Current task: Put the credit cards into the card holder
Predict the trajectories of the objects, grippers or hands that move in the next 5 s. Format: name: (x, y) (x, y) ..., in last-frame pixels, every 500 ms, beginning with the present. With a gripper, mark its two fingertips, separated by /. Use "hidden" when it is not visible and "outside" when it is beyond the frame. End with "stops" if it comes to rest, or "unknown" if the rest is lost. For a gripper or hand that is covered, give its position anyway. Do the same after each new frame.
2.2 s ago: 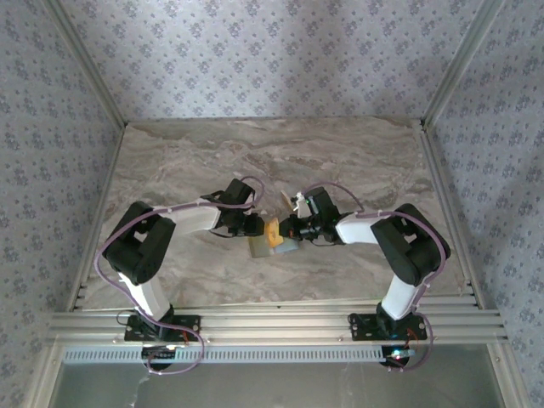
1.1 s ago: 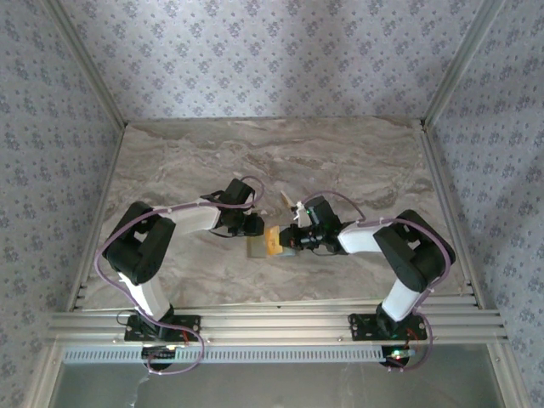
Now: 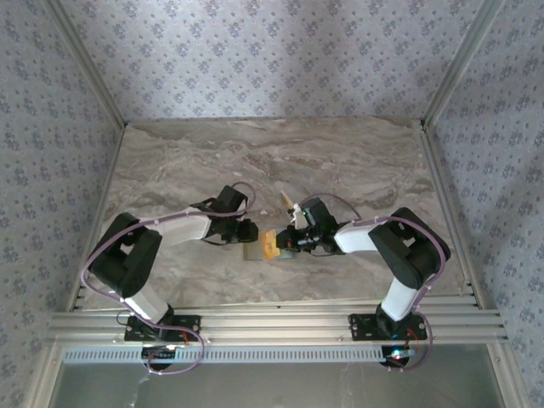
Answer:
robot's left gripper: (249, 237)/(255, 237) (245, 243)/(246, 243) stops

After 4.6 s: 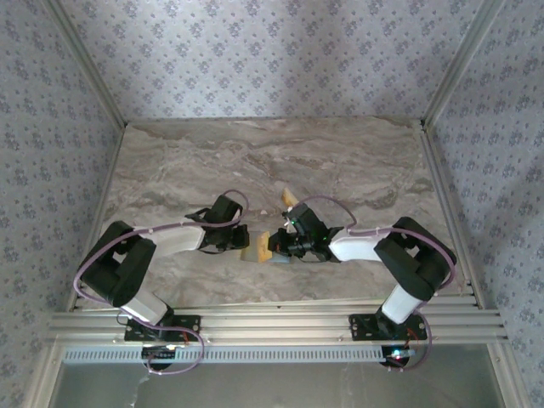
orange credit card: (264, 247) (264, 245) (263, 244) (261, 245) (258, 246) (258, 246) (258, 246) (258, 246) (258, 246) (256, 248) (254, 249)
robot's right gripper: (268, 247)/(268, 247) (268, 244)/(268, 244) (264, 245)/(264, 246) (260, 246)/(260, 246) (260, 250)/(269, 251) (260, 251)/(268, 252) (260, 253)/(270, 252) (270, 251)/(279, 250) (272, 251)/(278, 251) (283, 244)/(289, 244) (271, 239)/(273, 239)

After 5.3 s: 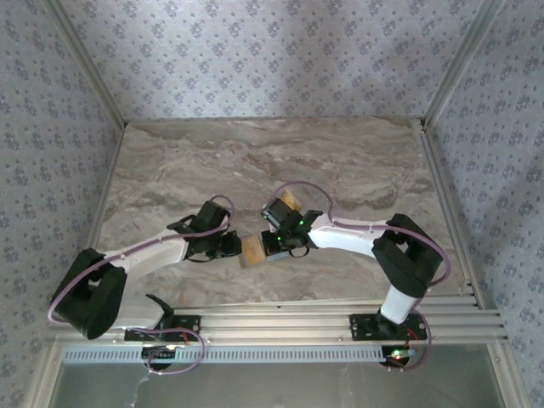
robot's right gripper: (267, 246)/(268, 246) (264, 250)/(265, 250) (263, 251)/(264, 250) (269, 233)/(275, 231) (272, 233)/(279, 230) (274, 233)/(279, 231) (276, 231)/(277, 231) (273, 233)/(274, 232) (273, 234)/(281, 231) (273, 233)/(279, 230) (274, 232)/(274, 231)

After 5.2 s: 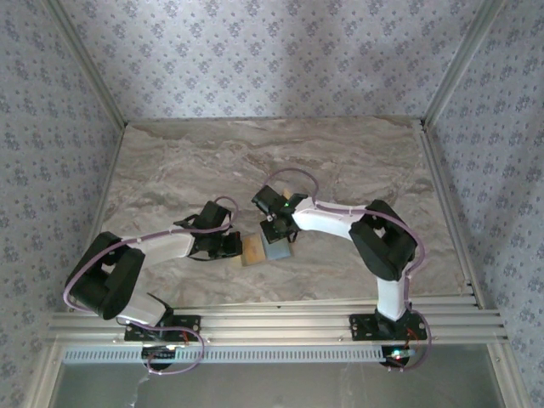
robot's right gripper: (275, 232)/(276, 232) (268, 228)/(269, 228) (256, 232)/(260, 230) (253, 235)/(263, 231) (256, 239)/(267, 235) (271, 232)/(282, 228) (284, 221)/(300, 216) (285, 198)/(298, 194) (285, 201)/(298, 196) (281, 205)/(292, 201) (282, 203)/(292, 201)

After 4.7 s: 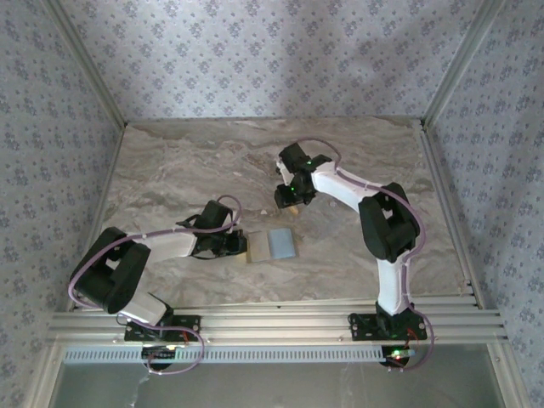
robot's left gripper: (245, 249)/(246, 248) (245, 249)/(246, 248) (245, 249)/(246, 248) (245, 248)/(246, 248) (245, 248)/(246, 248) (245, 248)/(246, 248) (245, 248)/(246, 248) (243, 248)/(244, 248) (236, 244)/(238, 244) (245, 218)/(247, 218) (275, 203)/(276, 202)
robot's right gripper: (281, 204)/(293, 201) (282, 203)/(293, 200) (281, 206)/(292, 203) (282, 203)/(290, 202) (284, 203)/(290, 202) (284, 200)/(290, 199) (284, 201)/(291, 200) (286, 201)/(289, 201) (290, 200)/(291, 200) (293, 199)/(293, 199) (294, 198)/(295, 198)

